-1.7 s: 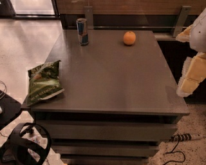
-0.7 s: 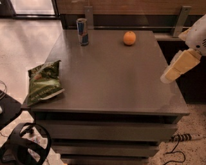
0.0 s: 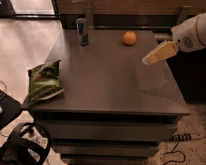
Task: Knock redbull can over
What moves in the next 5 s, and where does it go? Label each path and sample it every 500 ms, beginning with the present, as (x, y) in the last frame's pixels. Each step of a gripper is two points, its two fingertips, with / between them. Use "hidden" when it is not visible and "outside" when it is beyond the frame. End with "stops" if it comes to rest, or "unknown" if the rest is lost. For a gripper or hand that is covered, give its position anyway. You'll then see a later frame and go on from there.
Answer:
robot gripper: (145, 61)/(172, 30) (138, 53)/(165, 23) (132, 44)/(159, 16) (126, 38)/(153, 12) (117, 37)/(143, 13) (107, 40)/(132, 17) (98, 42)/(122, 21) (90, 43)/(113, 24) (83, 42)/(107, 24) (79, 37)/(103, 21) (76, 37)/(100, 21)

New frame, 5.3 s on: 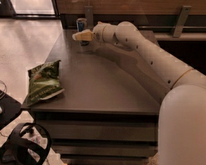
Red Bull can: (83, 32) (83, 32) (83, 32) (80, 33) (79, 34) (79, 33) (81, 29) (86, 28) (87, 31) (89, 34) (88, 38)
robot gripper: (74, 37)/(98, 23) (72, 37)/(94, 24) (70, 37)/(90, 25) (72, 34)/(82, 28) (73, 34)/(79, 29) (73, 33)/(79, 28) (76, 30)/(82, 25) (80, 30)/(86, 25) (82, 33)/(87, 28) (83, 36)/(89, 31) (83, 40)/(88, 35)

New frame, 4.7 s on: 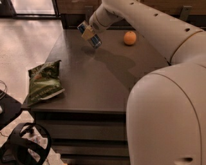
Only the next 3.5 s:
Red Bull can: (89, 35) (88, 39) (86, 44) (84, 47) (83, 47) (83, 47) (84, 46) (85, 44)
robot gripper: (84, 37)/(89, 32) (82, 42)/(87, 37) (81, 47)/(86, 42) (79, 51)/(84, 44) (79, 52)/(83, 44) (79, 52)/(83, 44) (77, 55)/(86, 41) (75, 58)/(88, 37)

